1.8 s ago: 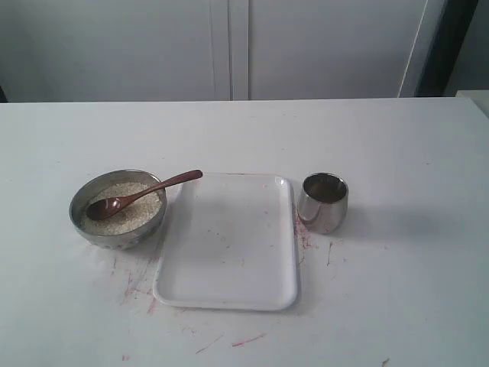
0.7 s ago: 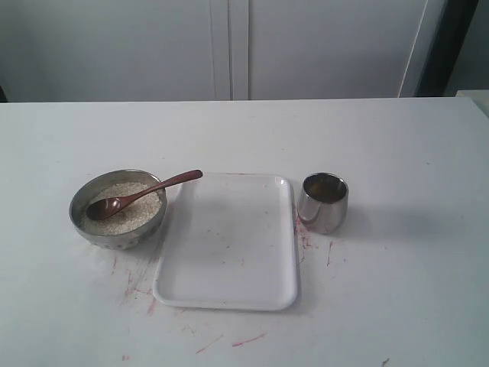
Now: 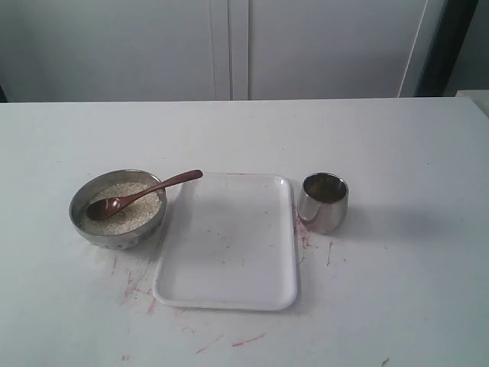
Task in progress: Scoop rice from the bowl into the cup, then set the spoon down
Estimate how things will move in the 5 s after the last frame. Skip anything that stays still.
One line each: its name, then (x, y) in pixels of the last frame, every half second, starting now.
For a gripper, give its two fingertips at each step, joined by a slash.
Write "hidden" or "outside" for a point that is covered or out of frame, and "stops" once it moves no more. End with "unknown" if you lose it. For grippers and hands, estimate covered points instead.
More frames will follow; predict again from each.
robot's right gripper: outside outside outside outside outside outside outside outside outside outside (249, 54)/(249, 54)

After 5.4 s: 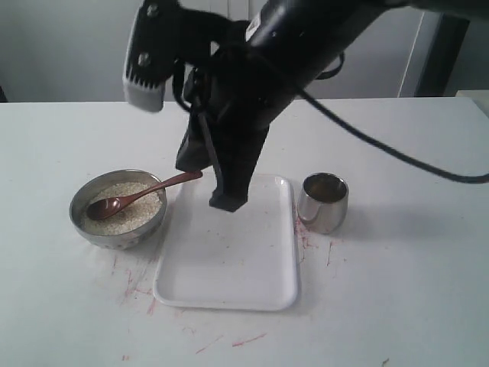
robot's right gripper: (183, 168)/(183, 168) (146, 144)/(146, 144) (151, 162)/(151, 162) (178, 181)/(176, 151) (185, 201)/(181, 170) (178, 197)/(175, 166) (178, 201)/(175, 172) (178, 197)/(175, 174) (177, 194)/(175, 178) stops

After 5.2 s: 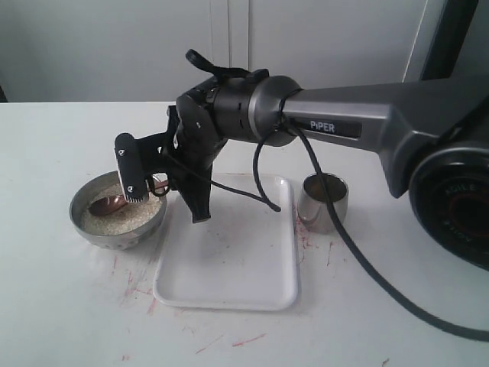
brown wooden spoon: (144, 192) (151, 182) (157, 169) (154, 171) (157, 176) (154, 195) (150, 196) (151, 189) (157, 180) (189, 148) (244, 150)
robot's right gripper: (179, 189)/(176, 178) (180, 175)/(175, 164) (196, 154)/(191, 143) (190, 150)/(184, 139) (194, 153)/(187, 142) (190, 171)/(184, 161) (186, 180)/(181, 169) (191, 182)/(189, 170) (193, 180)/(194, 168) (227, 158)/(229, 146) (281, 155)/(283, 142)

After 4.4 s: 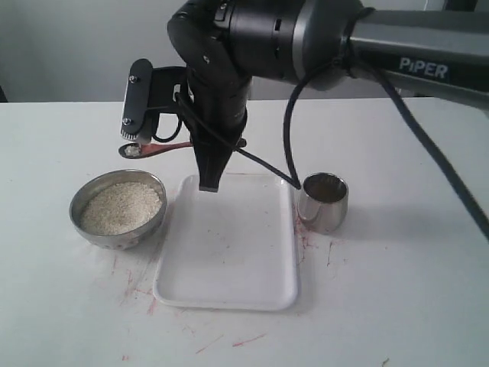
brown wooden spoon: (179, 148) (232, 152) (292, 143) (324, 147) (356, 151) (371, 153) (375, 153) (373, 151) (370, 149) (368, 153) (362, 159)
robot's right gripper: (215, 153)/(217, 140) (272, 159)/(273, 146) (329, 150)/(331, 136) (368, 156)/(370, 143) (397, 170)/(399, 156) (420, 156)/(421, 141) (435, 151)/(434, 137) (415, 150)/(410, 136) (420, 141)/(414, 127) (409, 144)/(403, 131) (414, 143)/(407, 131)

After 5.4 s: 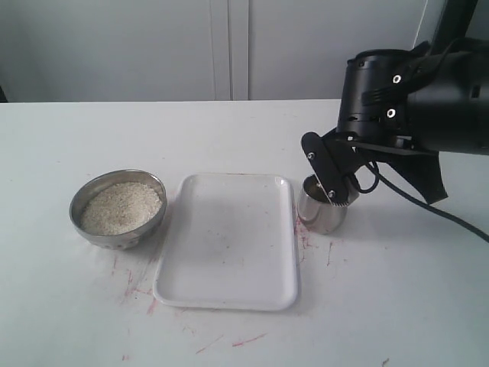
brown wooden spoon: (357, 161) (357, 161) (356, 162) (356, 163) (356, 164) (354, 155) (337, 103) (306, 85) (266, 123) (250, 163) (246, 189)
robot's right gripper: (407, 144)/(400, 131) (406, 140)/(399, 127) (409, 146)/(402, 133) (411, 149)/(404, 136) (415, 152)/(408, 139) (410, 147)/(404, 133) (378, 114)/(386, 100) (295, 129)/(311, 130) (267, 163)/(282, 166) (244, 200)/(256, 202) (240, 218)/(253, 221)

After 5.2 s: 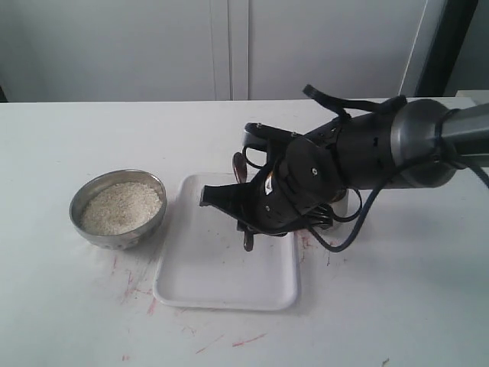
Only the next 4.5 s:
brown wooden spoon: (244, 200) (228, 215) (235, 228) (234, 233) (234, 238) (231, 239) (227, 240) stops
robot's right gripper: (240, 226)/(252, 228) (224, 242)/(236, 244) (231, 254)/(243, 256) (229, 265)/(241, 268) (227, 267)/(239, 270) (221, 266)/(244, 271) (204, 210)/(226, 217) (208, 20)/(208, 20) outside outside

